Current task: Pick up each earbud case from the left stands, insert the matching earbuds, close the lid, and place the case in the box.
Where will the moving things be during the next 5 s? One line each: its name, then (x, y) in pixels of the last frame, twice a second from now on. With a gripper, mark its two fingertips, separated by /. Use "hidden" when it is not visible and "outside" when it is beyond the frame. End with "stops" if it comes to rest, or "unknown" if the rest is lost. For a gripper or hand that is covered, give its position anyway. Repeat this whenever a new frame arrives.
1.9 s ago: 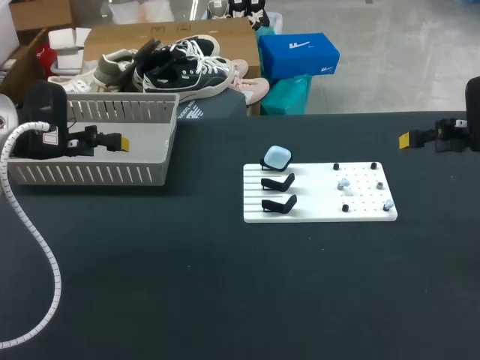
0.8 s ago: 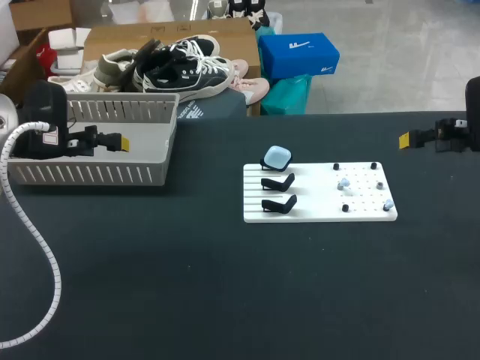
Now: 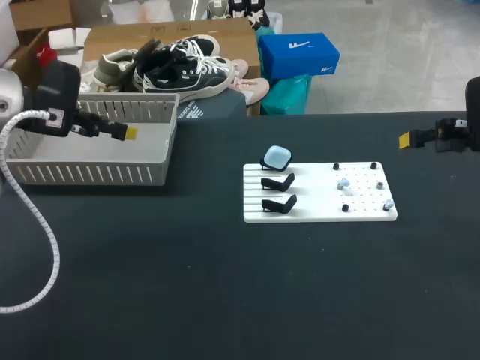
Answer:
robot's left gripper: (106, 126)/(133, 135) (151, 114)/(163, 138) (193, 117)/(194, 150) (222, 134)/(221, 160) (236, 139)/(235, 159) (250, 143)/(250, 159) (260, 149)/(260, 163) (266, 152)/(267, 165) (271, 153)/(271, 165) stops

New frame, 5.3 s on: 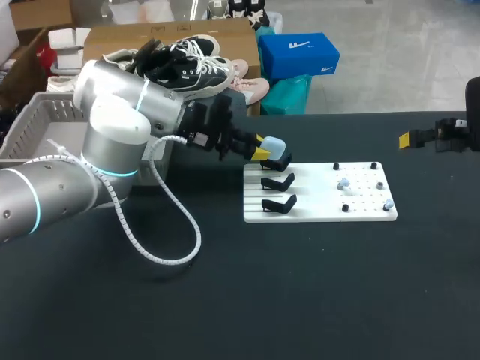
light blue earbud case: (272, 148) (272, 153) (272, 157) (271, 160) (273, 165) (286, 173) (294, 173) stops
robot's left gripper: (268, 148)/(268, 155) (266, 140)/(265, 148) (269, 158)/(268, 167) (267, 159)/(266, 168) (268, 165)/(268, 174) (284, 173)/(284, 182) (291, 172)/(291, 181) stops
robot's right gripper: (402, 143)/(435, 146) (402, 143)/(435, 146) (402, 143)/(435, 146) (402, 143)/(435, 146) (402, 143)/(435, 146) (401, 155)/(434, 154) (379, 177)/(411, 166) (347, 181)/(379, 167) (312, 180)/(344, 166) (301, 180)/(333, 166) (302, 179)/(333, 165)

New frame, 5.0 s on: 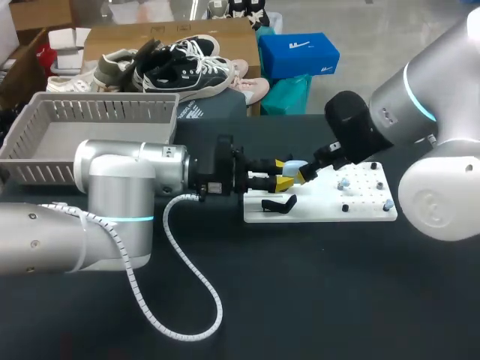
robot's right gripper: (302, 179)/(333, 165) (302, 178)/(334, 164) (301, 175)/(333, 162) (302, 162)/(334, 148) (357, 162)/(394, 144) (381, 199)/(414, 183) (388, 209)/(409, 197) (384, 208)/(404, 196) (383, 210)/(401, 200) (385, 212)/(401, 203) (385, 211)/(399, 203)

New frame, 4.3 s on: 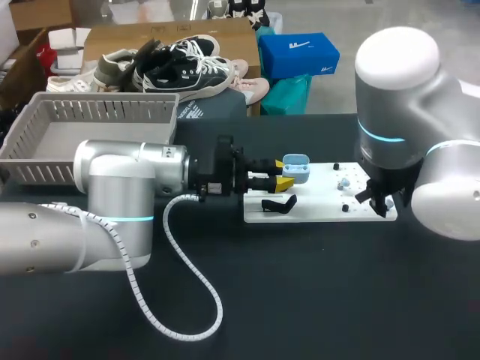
light blue earbud: (389, 205) (389, 205) (389, 205) (390, 201) (391, 178) (360, 162) (335, 164) (329, 165) (324, 165) (319, 165) (315, 164)
robot's right gripper: (385, 212)/(402, 202) (385, 211)/(400, 203) (387, 210)/(396, 205) (389, 207)/(395, 204) (390, 185)/(397, 182) (359, 167)/(367, 164) (323, 168)/(330, 165) (316, 167)/(323, 165) (322, 171)/(330, 169) (315, 171)/(323, 170) (314, 170)/(322, 168)

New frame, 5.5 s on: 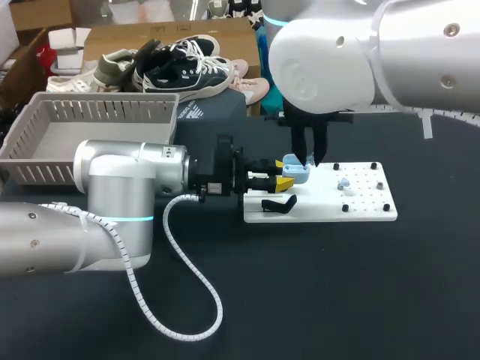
light blue earbud: (310, 160) (314, 161) (311, 159) (303, 161) (300, 162) (300, 163) (301, 165) stops
robot's right gripper: (308, 163)/(316, 164) (312, 164)/(320, 165) (311, 162)/(318, 164) (302, 164)/(309, 166) (300, 165)/(307, 167) (299, 165)/(307, 167) (300, 166)/(307, 168) (301, 168)/(308, 169) (296, 167)/(310, 170) (298, 154)/(313, 159) (326, 151)/(344, 158)

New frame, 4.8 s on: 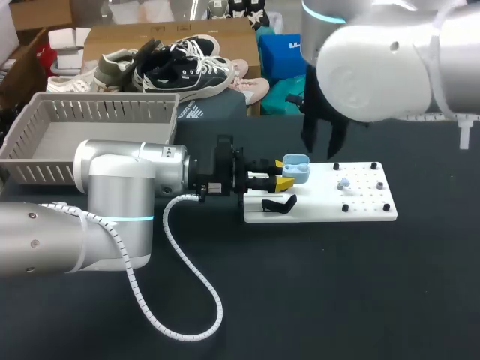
light blue earbud: (343, 183) (343, 183) (343, 183) (343, 183) (343, 183) (344, 183) (344, 183) (344, 183) (351, 168) (342, 160) (322, 160)
robot's right gripper: (315, 152)/(330, 157) (344, 159)/(366, 167) (340, 173)/(359, 178) (340, 177)/(357, 182) (342, 181)/(358, 186) (342, 181)/(356, 186) (342, 183)/(354, 187) (343, 184)/(349, 186) (346, 170)/(353, 173) (348, 152)/(356, 154) (312, 146)/(320, 146)

